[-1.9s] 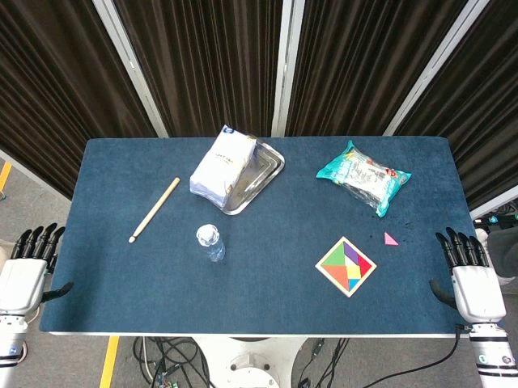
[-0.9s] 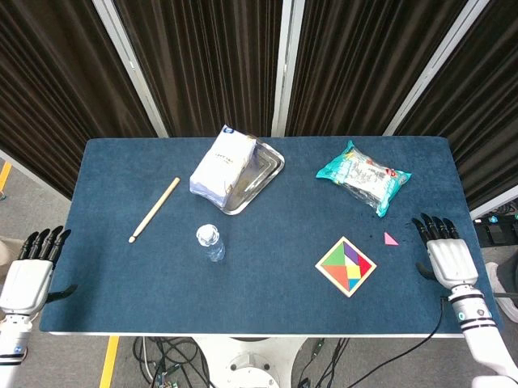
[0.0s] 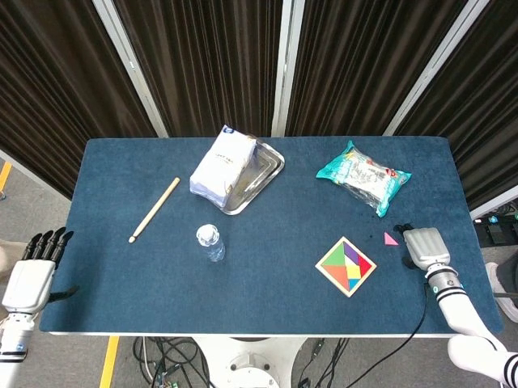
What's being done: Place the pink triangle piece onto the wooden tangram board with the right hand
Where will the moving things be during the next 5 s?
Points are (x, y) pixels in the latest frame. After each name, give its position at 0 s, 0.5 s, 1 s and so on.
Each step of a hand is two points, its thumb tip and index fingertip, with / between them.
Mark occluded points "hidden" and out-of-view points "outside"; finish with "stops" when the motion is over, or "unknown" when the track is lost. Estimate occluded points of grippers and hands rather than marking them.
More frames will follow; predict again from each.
pink triangle piece: (390, 240) (390, 240) (390, 240) (390, 240) (390, 240) (390, 240) (390, 240) (380, 239) stops
right hand: (404, 259)/(394, 229) (396, 254)/(387, 230) (393, 253)/(384, 229) (393, 251)/(384, 227) (393, 249)/(384, 226) (393, 248)/(385, 227) (391, 250)/(384, 230) (388, 250)/(381, 230) (386, 247)/(378, 229) stops

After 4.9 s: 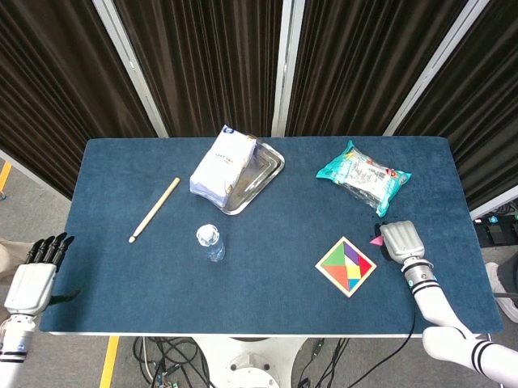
pink triangle piece: (378, 241) (377, 242) (376, 239) (377, 236) (371, 238) (372, 248) (359, 256) (350, 259) (346, 258) stops
right hand: (382, 248)/(376, 231) (381, 249)/(376, 233) (380, 246)/(374, 230) (382, 242)/(376, 227) (376, 247)/(369, 230) (378, 258)/(372, 238) (365, 265)/(359, 245) (355, 267)/(350, 248) (351, 267)/(345, 247) (354, 261)/(347, 234) (359, 256)/(347, 226)

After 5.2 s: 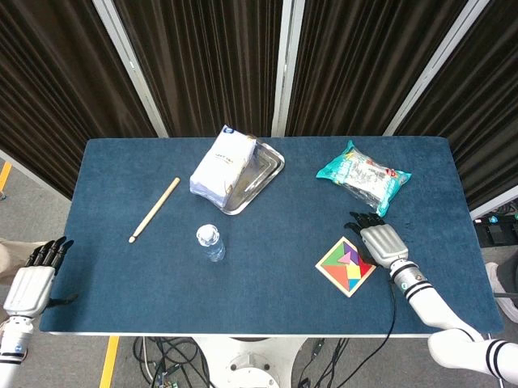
right hand: (361, 255)/(345, 226) (360, 260)/(346, 244) (358, 262)/(345, 250) (359, 260)/(347, 251) (358, 260)/(348, 251) (357, 260)/(345, 251) (359, 260)/(348, 252) (360, 262)/(350, 254) (361, 263)/(352, 257) (362, 264)/(353, 259) (361, 266)/(353, 261)

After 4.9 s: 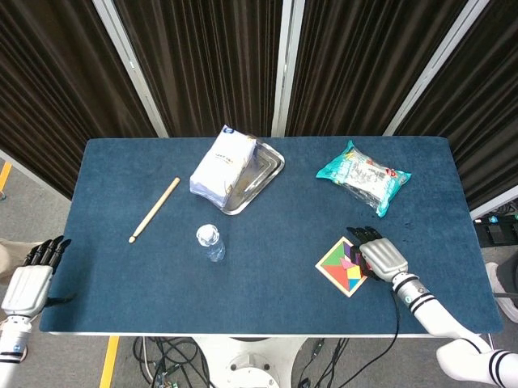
right hand: (361, 266)/(354, 261) (358, 267)/(350, 261) (351, 269)/(342, 263) (349, 270)/(340, 264) (352, 270)/(344, 264) (353, 269)/(343, 262) (355, 268)/(346, 260) (359, 264)/(348, 256) (372, 268)/(366, 262) (376, 272)/(370, 267) (371, 273)/(364, 268)

